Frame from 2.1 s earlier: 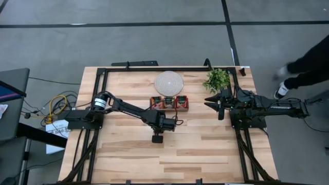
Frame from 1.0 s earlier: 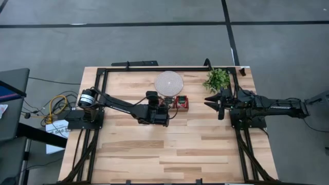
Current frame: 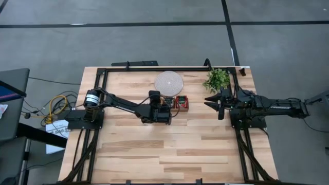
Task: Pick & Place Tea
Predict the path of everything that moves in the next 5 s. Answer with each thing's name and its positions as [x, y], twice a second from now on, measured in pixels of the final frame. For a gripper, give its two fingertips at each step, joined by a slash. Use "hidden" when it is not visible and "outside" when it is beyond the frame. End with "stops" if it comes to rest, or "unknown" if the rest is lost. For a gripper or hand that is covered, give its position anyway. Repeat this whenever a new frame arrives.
robot's left gripper: [159, 97]/[159, 97] [159, 98]/[159, 98] [159, 100]/[159, 100] [158, 100]/[158, 100] [158, 101]/[159, 103] [156, 93]/[157, 97] [131, 79]/[135, 82] [131, 94]/[134, 97] [135, 98]/[138, 101] [130, 95]/[132, 98] [130, 96]/[131, 99]
robot's right gripper: [204, 103]/[204, 99] [204, 103]/[204, 99] [204, 103]/[204, 99] [204, 103]/[204, 99] [204, 103]/[204, 99] [204, 103]/[204, 99] [204, 103]/[204, 100] [204, 106]/[204, 103] [204, 107]/[204, 105] [210, 110]/[208, 106] [211, 113]/[209, 109]

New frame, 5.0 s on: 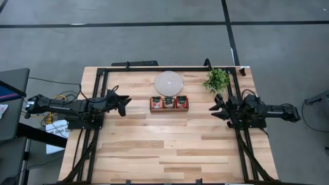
robot's left gripper: [130, 96]/[131, 99] [127, 93]/[129, 95] [129, 98]/[131, 101] [132, 109]/[133, 112] [133, 106]/[133, 109] [132, 109]/[132, 112] stops
robot's right gripper: [211, 113]/[209, 109] [213, 115]/[211, 111] [212, 118]/[210, 114] [209, 117]/[207, 113] [212, 120]/[210, 116] [214, 124]/[212, 119] stops

